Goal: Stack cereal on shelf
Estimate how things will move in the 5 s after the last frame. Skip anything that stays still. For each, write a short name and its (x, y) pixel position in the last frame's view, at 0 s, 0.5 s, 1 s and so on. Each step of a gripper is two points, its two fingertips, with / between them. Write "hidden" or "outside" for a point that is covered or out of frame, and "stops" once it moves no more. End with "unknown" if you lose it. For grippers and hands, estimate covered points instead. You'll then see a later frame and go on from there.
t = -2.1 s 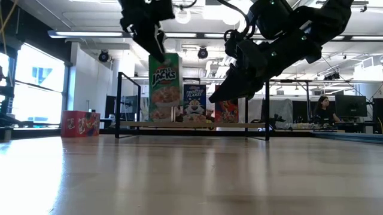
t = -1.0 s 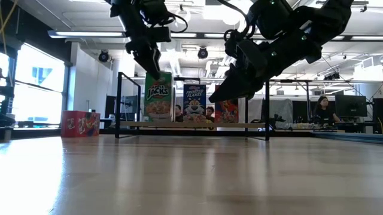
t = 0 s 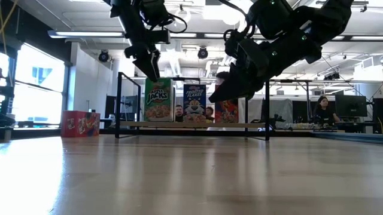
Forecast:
robot's left gripper: (159, 80)/(155, 81) (158, 79)/(154, 81) (157, 56)/(154, 54) (167, 91)/(167, 92) (170, 95)/(171, 96) (165, 66)/(165, 66) (65, 50)/(64, 47) outside outside outside outside
robot's right gripper: (209, 100)/(209, 100) (209, 100)/(209, 100) (201, 86)/(201, 86) (201, 87)/(201, 87) (202, 88)/(202, 88) (202, 89)/(202, 89) (204, 92)/(204, 92) stops

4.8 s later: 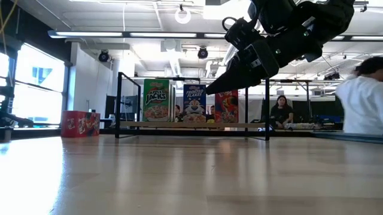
blue Frosted Flakes box: hidden hidden hidden hidden (93, 45) (113, 38) (124, 24) (140, 16) (181, 48) (197, 88) (201, 98)
robot's left gripper: outside outside outside outside (66, 36)/(58, 18) (114, 18)/(105, 1) (128, 10)/outside outside (129, 20)/outside (144, 44)/(139, 31) (149, 47)/(144, 34)
robot's right gripper: (206, 91)/(206, 91) (207, 92)/(207, 92) (205, 88)/(205, 88) (206, 60)/(199, 69) (184, 3)/(170, 31) (164, 3)/(154, 29) (158, 0)/(151, 23) outside/(156, 8) (193, 31)/(191, 36) (203, 80)/(202, 81) (200, 85)/(199, 86)

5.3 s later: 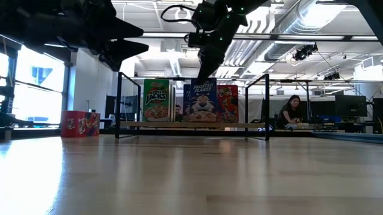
blue Frosted Flakes box: (203, 100) (202, 100) (202, 100) (195, 101) stops
robot's left gripper: (148, 47)/(143, 33) (148, 48)/(145, 37) (148, 44)/(148, 44) (148, 45)/(148, 45) (132, 35)/(132, 35) (94, 44)/(94, 44) (72, 84)/(77, 85) (71, 104)/(80, 106) (68, 111)/(78, 115) stops
robot's right gripper: (196, 84)/(197, 84) (215, 67)/(214, 68) (216, 105)/(216, 105) (207, 102)/(207, 102) (217, 77)/(217, 77) (225, 72)/(225, 72) stops

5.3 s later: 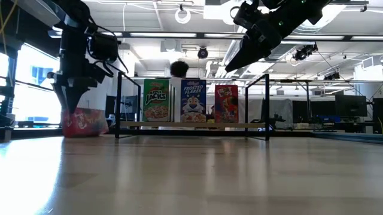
red Froot Loops box: (84, 122) (89, 124) (89, 124) (88, 122) (81, 112) (74, 102) (87, 81) (152, 84) (157, 105) (117, 124) (117, 124)
robot's left gripper: (65, 109)/(71, 112) (70, 99)/(76, 100) (69, 104)/(78, 107) (74, 112)/(83, 116) (71, 111)/(77, 115) (54, 89)/(58, 88) (60, 71)/(57, 62) (122, 79)/(118, 70) (141, 84)/(135, 76) (126, 71)/(118, 62) (71, 99)/(68, 97)
robot's right gripper: (225, 70)/(225, 70) (225, 70)/(225, 70) (225, 69)/(225, 69) (225, 69)/(225, 69) (225, 69)/(225, 69) (225, 69)/(225, 69) (225, 66)/(225, 66) (226, 63)/(226, 63) (228, 58)/(227, 60) (204, 43)/(204, 57) (159, 56)/(168, 70)

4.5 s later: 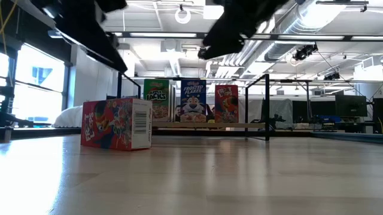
red Froot Loops box: (117, 124) (117, 124) (118, 123) (124, 114) (135, 113) (154, 122) (172, 125) (179, 125) (176, 115) (180, 93) (192, 85)
robot's left gripper: (126, 71)/(118, 62) (71, 99)/(68, 97) (93, 104)/(93, 103) (93, 101)/(92, 100) (98, 101)/(97, 101) (114, 110)/(113, 110) (137, 111)/(136, 110) (139, 109)/(138, 109) (127, 85)/(126, 84) (118, 83)/(117, 82) (117, 80)/(116, 79)
robot's right gripper: (204, 43)/(204, 57) (159, 56)/(168, 70) (153, 48)/(165, 65) (152, 49)/(163, 65) (153, 49)/(163, 65) (145, 75)/(156, 85) (141, 92)/(152, 103) (148, 111)/(154, 115) (148, 115)/(152, 117) (154, 66)/(158, 68) (190, 51)/(193, 56)

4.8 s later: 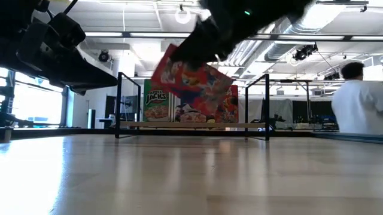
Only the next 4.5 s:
red Froot Loops box: (192, 80) (192, 93) (192, 105) (206, 109) (209, 111) (209, 111) (209, 111) (209, 111) (215, 101) (225, 85)
robot's left gripper: (116, 82)/(116, 81) (119, 76)/(118, 75) (118, 76)/(118, 75) (118, 76)/(118, 75) (118, 76)/(118, 75) (118, 76)/(118, 75) (118, 76)/(117, 75) (116, 73)/(115, 72) (131, 63)/(130, 62) (134, 44)/(133, 42)
robot's right gripper: (171, 59)/(176, 63) (192, 68)/(195, 72) (182, 87)/(187, 90) (190, 113)/(196, 113) (199, 105)/(205, 107) (218, 79)/(225, 88) (201, 87)/(208, 92) (202, 88)/(206, 90) (204, 79)/(206, 82) (222, 60)/(219, 61)

